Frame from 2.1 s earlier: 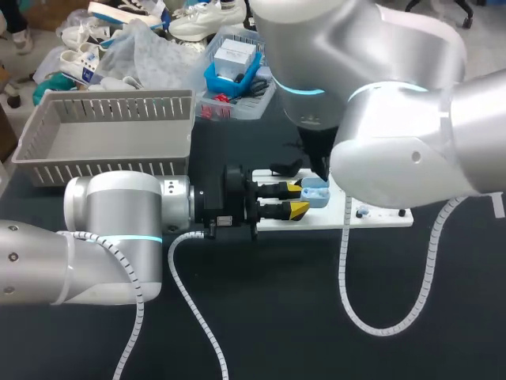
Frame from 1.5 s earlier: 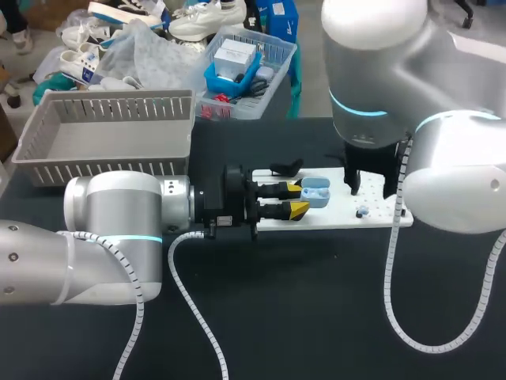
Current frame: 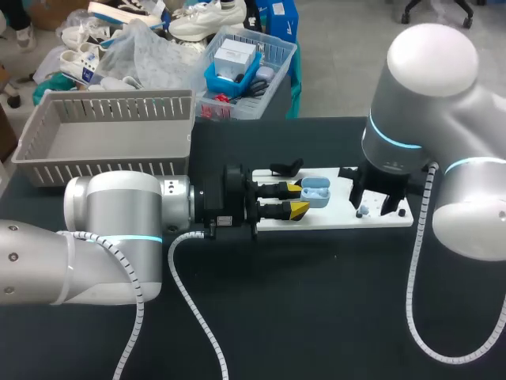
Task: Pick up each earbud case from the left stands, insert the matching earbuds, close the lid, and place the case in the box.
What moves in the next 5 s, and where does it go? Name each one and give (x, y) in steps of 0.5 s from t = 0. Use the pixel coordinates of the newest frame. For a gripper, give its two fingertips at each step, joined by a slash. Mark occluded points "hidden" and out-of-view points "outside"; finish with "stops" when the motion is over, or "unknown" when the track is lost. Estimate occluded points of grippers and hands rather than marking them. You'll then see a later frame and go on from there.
light blue earbud: (363, 211) (363, 211) (363, 211) (363, 211) (363, 211) (363, 211) (362, 208) (363, 201) (365, 180) (348, 165) (334, 164)
robot's right gripper: (361, 206)/(383, 211) (359, 207)/(379, 212) (360, 207)/(379, 212) (361, 210)/(376, 215) (361, 209)/(375, 213) (361, 209)/(371, 212) (361, 209)/(368, 211) (363, 201)/(370, 203) (366, 178)/(374, 179) (347, 162)/(355, 162) (332, 163)/(339, 162)

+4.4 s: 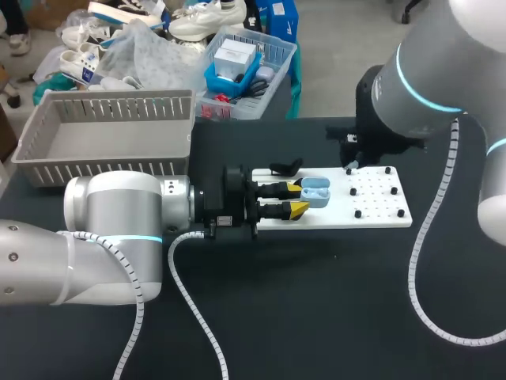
light blue earbud: (352, 165) (336, 164) (328, 166) (325, 170) (320, 176) (318, 179) (315, 178) (313, 183) stops
robot's right gripper: (350, 164)/(358, 165) (334, 163)/(341, 162) (323, 167)/(331, 166) (324, 169)/(331, 168) (314, 177)/(322, 175) (313, 178)/(321, 176) (310, 178)/(317, 176) (308, 182)/(316, 180) stops

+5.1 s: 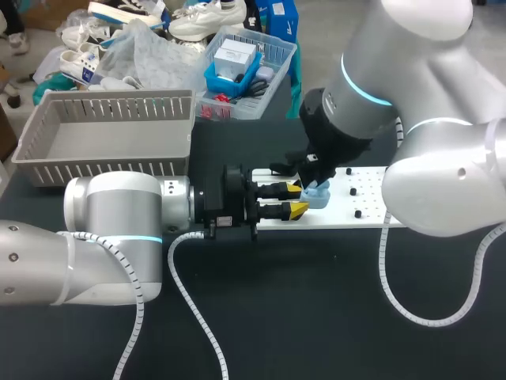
light blue earbud case: (315, 194) (316, 194) (316, 195) (316, 194) (316, 193) (316, 193) (316, 193) (316, 193) (316, 194) (312, 194) (290, 182)
robot's left gripper: (305, 195)/(307, 205) (305, 195)/(308, 205) (306, 195)/(308, 205) (305, 194)/(308, 204) (306, 195)/(308, 205) (305, 195)/(308, 205) (305, 195)/(308, 205) (305, 195)/(308, 205) (306, 195)/(308, 206) (305, 195)/(308, 205) (284, 182)/(287, 192)
robot's right gripper: (307, 184)/(314, 183) (308, 187)/(315, 186) (308, 188)/(315, 186) (304, 187)/(318, 184) (301, 180)/(319, 176) (316, 168)/(340, 166) (318, 163)/(352, 163) (316, 171)/(354, 170) (315, 176)/(356, 174) (314, 171)/(360, 171) (316, 167)/(364, 170)

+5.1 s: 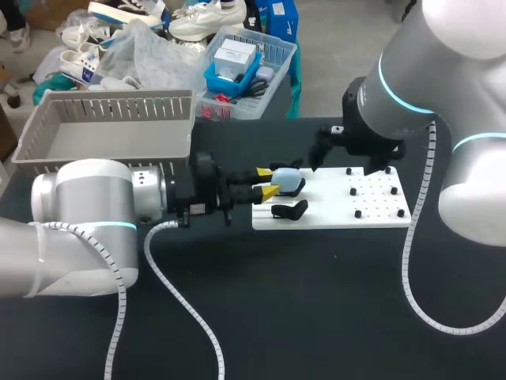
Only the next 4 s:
light blue earbud case: (286, 180) (263, 164) (226, 147) (184, 129) (161, 123) (146, 124) (137, 140) (133, 160) hidden
robot's left gripper: (277, 179)/(279, 188) (253, 164)/(256, 174) (216, 147)/(220, 156) (170, 131)/(175, 138) (154, 126)/(161, 132) (133, 130)/(140, 134) (126, 131)/(137, 135) (125, 114)/(153, 130) (156, 119)/(181, 141)

